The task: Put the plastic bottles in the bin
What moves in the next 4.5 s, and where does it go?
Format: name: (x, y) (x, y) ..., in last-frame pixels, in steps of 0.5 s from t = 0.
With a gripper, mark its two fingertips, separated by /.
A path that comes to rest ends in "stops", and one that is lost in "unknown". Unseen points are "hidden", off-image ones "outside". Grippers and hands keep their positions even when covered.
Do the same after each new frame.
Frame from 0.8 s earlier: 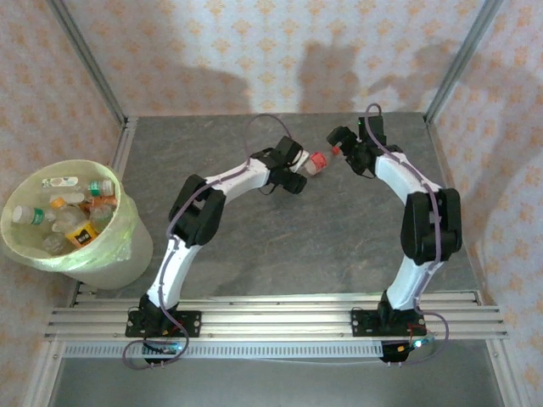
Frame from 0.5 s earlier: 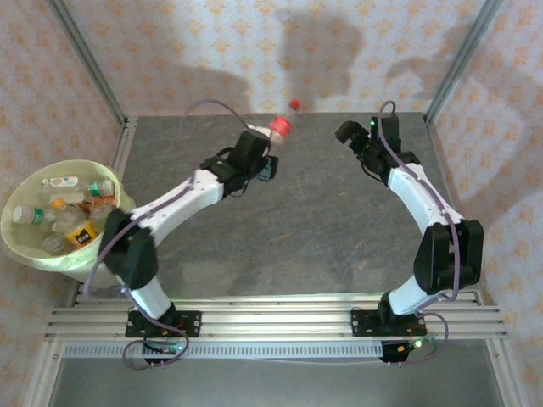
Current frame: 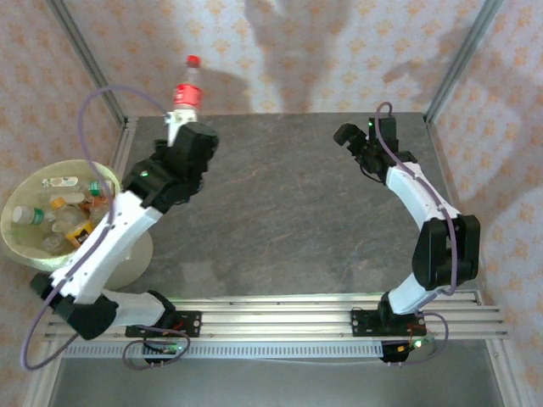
clear cola bottle with red label and cap: (186, 105) (108, 153) (50, 193) (73, 198) (84, 200) hidden (84, 200) stops
robot's left gripper: (167, 142)/(191, 141) (52, 202)/(78, 186) (58, 237)/(80, 219) (64, 230)/(97, 201) (92, 213)/(120, 189) (99, 176)/(131, 153) (176, 138)/(205, 128) (179, 153)/(213, 149) (157, 195)/(188, 191) (160, 190)/(190, 187)
robot's right gripper: (341, 135)/(361, 154) (335, 134)/(354, 154) (332, 133)/(350, 153) (331, 134)/(349, 153) (331, 134)/(349, 153) (331, 134)/(349, 153) (345, 135)/(367, 153) (380, 164)/(407, 180) (384, 184)/(411, 197) (371, 187)/(399, 196)

